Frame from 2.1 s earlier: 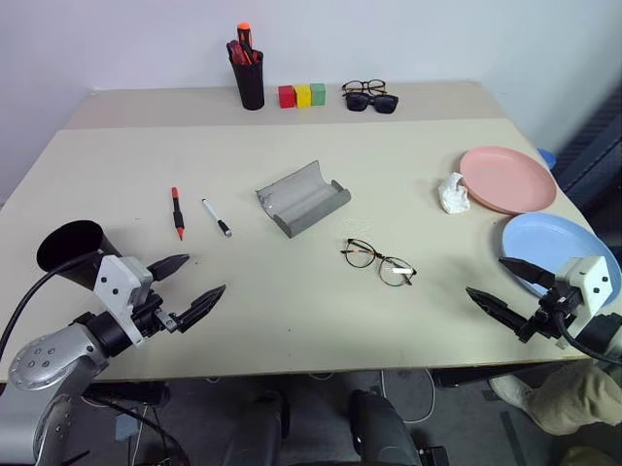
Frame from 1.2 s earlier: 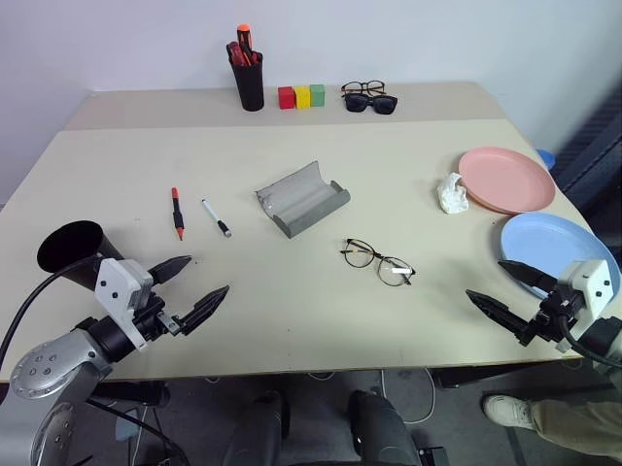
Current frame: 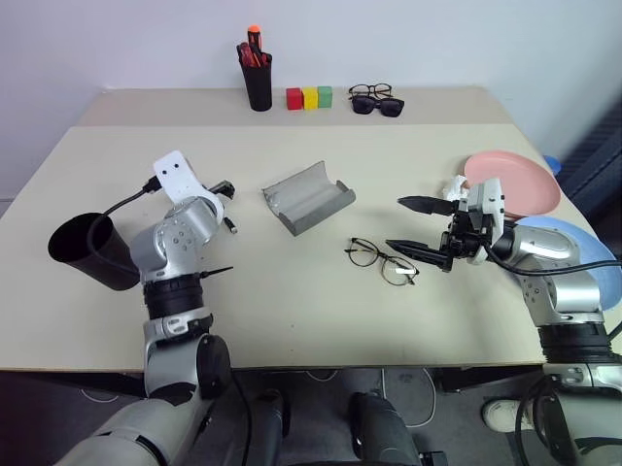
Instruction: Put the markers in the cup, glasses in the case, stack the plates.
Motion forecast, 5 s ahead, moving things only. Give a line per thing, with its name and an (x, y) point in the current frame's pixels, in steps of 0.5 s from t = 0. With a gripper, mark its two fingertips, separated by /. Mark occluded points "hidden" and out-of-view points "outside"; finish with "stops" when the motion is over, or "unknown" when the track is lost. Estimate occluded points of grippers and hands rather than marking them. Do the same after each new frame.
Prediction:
white marker with black cap: (217, 217) hidden hidden (207, 193) (109, 167) (42, 162) (30, 167) (40, 179) (52, 196) (63, 213) (71, 230)
left gripper: (175, 198)/(222, 190) (203, 220)/(235, 209) (217, 216)/(225, 212) (200, 194)/(208, 191) (103, 167)/(113, 164) (37, 162)/(48, 159) (22, 165)/(35, 162) (32, 175)/(46, 173) (44, 191)/(56, 190) (55, 208)/(67, 206) (77, 196)/(117, 184)
right gripper: (398, 200)/(386, 242) (397, 197)/(383, 238) (400, 197)/(385, 236) (399, 195)/(384, 234) (395, 193)/(380, 232) (388, 194)/(376, 235) (370, 205)/(368, 254) (366, 207)/(363, 256) (365, 206)/(361, 255) (363, 205)/(359, 254) (364, 201)/(358, 249)

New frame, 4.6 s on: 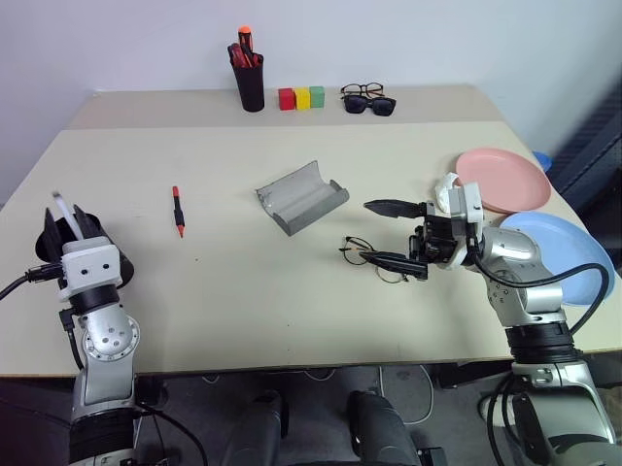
white marker with black cap: (71, 221) (71, 232) (74, 237) (77, 235) (73, 238) (69, 240) hidden hidden hidden (85, 234) (85, 234)
red and black marker: (178, 213) (178, 213) (178, 213) hidden hidden (185, 77) (135, 117) (85, 156) (52, 201) (62, 236) (56, 243)
left gripper: (48, 207)/(75, 204) (85, 193)/(127, 180) (129, 197)/(172, 181) (163, 212)/(183, 205) (182, 162)/(191, 159) (185, 91)/(193, 89) (135, 131)/(145, 128) (85, 170)/(96, 167) (40, 206)/(64, 200) (109, 189)/(163, 183) (234, 183)/(278, 195)
right gripper: (363, 204)/(359, 253) (365, 200)/(357, 249) (367, 199)/(357, 246) (369, 200)/(358, 246) (370, 198)/(358, 243) (367, 197)/(358, 244) (362, 199)/(354, 246) (357, 201)/(351, 248) (353, 203)/(348, 249) (369, 208)/(359, 251) (404, 226)/(383, 264)

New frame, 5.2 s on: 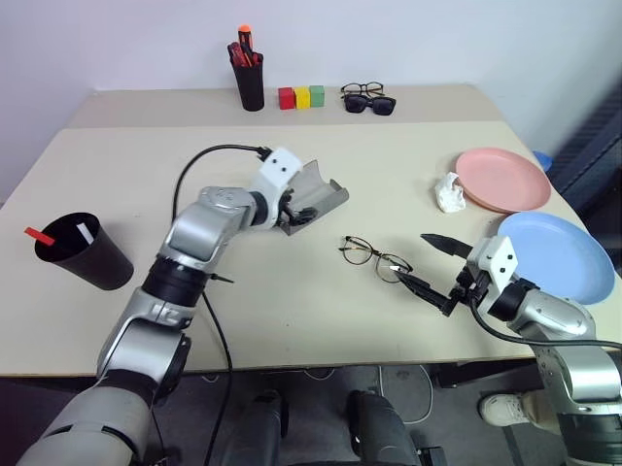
gray glasses case: (304, 199) (311, 209) (303, 229) (305, 247) (328, 246) (318, 245) (308, 244) stops
thin round-framed eyeglasses: (378, 262) (378, 262) (376, 264) (385, 266) (403, 268) (402, 268) (400, 268) (399, 268) (397, 268) (397, 241) (332, 238)
left gripper: (284, 190)/(317, 212) (302, 217)/(317, 229) (297, 252)/(301, 260) (292, 266)/(297, 277) (315, 265)/(320, 278) (310, 259)/(314, 286) (304, 252)/(308, 294) (290, 246)/(298, 292) (275, 255)/(285, 304) (264, 261)/(279, 308) (256, 272)/(272, 317)
right gripper: (421, 235)/(394, 272) (434, 239)/(405, 274) (442, 241)/(411, 275) (440, 238)/(409, 273) (439, 242)/(410, 276) (432, 244)/(408, 279) (426, 247)/(406, 282) (408, 255)/(397, 279) (396, 262)/(393, 271) (395, 239)/(393, 246) (333, 235)/(331, 243)

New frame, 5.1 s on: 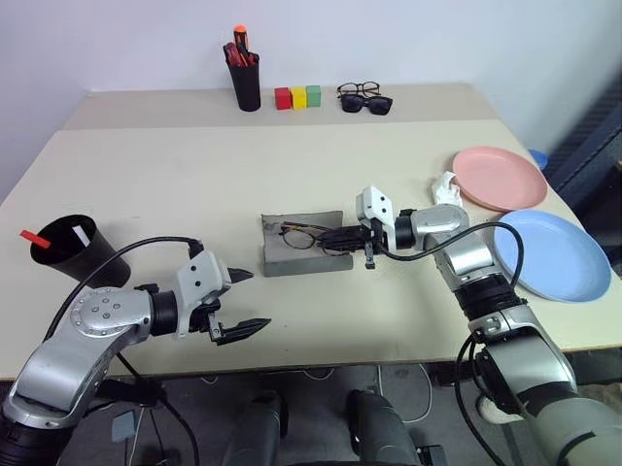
white marker with black cap: (85, 234) (72, 241) (74, 241) (88, 232) stops
red and black marker: (54, 244) (41, 252) (42, 251) (57, 241) stops
thin round-framed eyeglasses: (316, 239) (308, 240) (313, 250) (323, 249) (323, 249) (323, 249) (324, 247) (320, 244) (317, 246) (315, 249) (313, 251)
left gripper: (255, 275)/(271, 319) (251, 280)/(270, 326) (246, 266)/(269, 309) (238, 199)/(261, 229) (260, 178)/(263, 182) (286, 201)/(290, 207) (306, 214)/(310, 221) (318, 237)/(322, 245) (316, 251)/(319, 259) (314, 266)/(317, 274) (320, 271)/(324, 279)
right gripper: (317, 236)/(316, 244) (310, 236)/(309, 244) (320, 237)/(319, 265) (391, 252)/(380, 292) (454, 289)/(430, 326) (461, 285)/(432, 321) (454, 280)/(425, 315) (455, 277)/(426, 312) (456, 275)/(425, 309) (457, 273)/(425, 305) (458, 271)/(426, 302)

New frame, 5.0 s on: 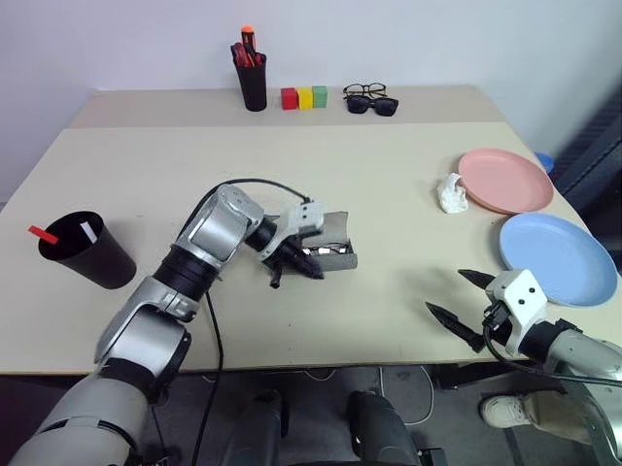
white marker with black cap: (88, 232) (88, 232) (87, 234) (85, 236) (85, 236) (85, 236) (85, 236) (85, 236) (83, 237) (74, 243) (74, 243)
red and black marker: (57, 241) (57, 241) (56, 242) (53, 245) (53, 245) (53, 245) (53, 245) (53, 245) (51, 246) (41, 252) (41, 252)
gray glasses case: (310, 244) (310, 244) (305, 254) (294, 277) (290, 290) (290, 290) (290, 290) (290, 290) (289, 290) stops
thin round-framed eyeglasses: (313, 251) (313, 251) (308, 258) (301, 269) hidden hidden hidden hidden hidden hidden hidden
blue plate: (556, 258) (556, 258) (556, 258) (556, 258) (556, 258) (556, 258) (555, 257) (553, 236) (547, 174) (510, 178) (493, 168)
left gripper: (320, 271)/(324, 279) (312, 184)/(316, 190) (310, 218)/(314, 225) (308, 248)/(313, 256) (320, 258)/(324, 267) (367, 229)/(370, 249) (374, 227)/(383, 272) (368, 223)/(381, 265) (348, 214)/(366, 251) (317, 214)/(339, 247) (311, 210)/(336, 241)
right gripper: (458, 271)/(426, 302) (460, 260)/(427, 291) (461, 265)/(429, 297) (471, 267)/(439, 301) (484, 265)/(450, 296) (519, 261)/(479, 277) (511, 256)/(482, 266) (508, 240)/(500, 243) (505, 179)/(497, 183) (468, 179)/(463, 184) (441, 171)/(410, 186)

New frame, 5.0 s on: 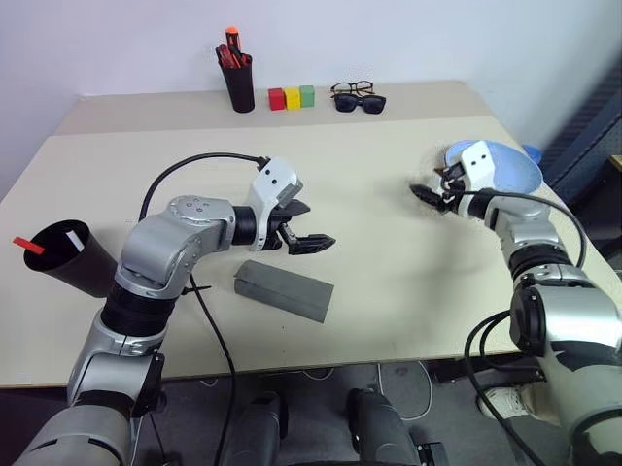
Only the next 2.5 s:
red and black marker: (41, 252) (41, 252) (41, 252) (41, 252) (41, 252) (53, 247)
crumpled white tissue: (441, 190) (444, 188) (443, 188) (465, 144) (466, 167) (475, 171)
left gripper: (311, 210)/(336, 241) (296, 204)/(326, 231) (292, 203)/(322, 229) (290, 207)/(321, 232) (278, 202)/(311, 226) (245, 197)/(282, 220)
right gripper: (441, 171)/(410, 186) (457, 194)/(420, 207) (449, 193)/(434, 199) (467, 155)/(458, 161) (520, 130)/(495, 139) (508, 225)/(490, 241)

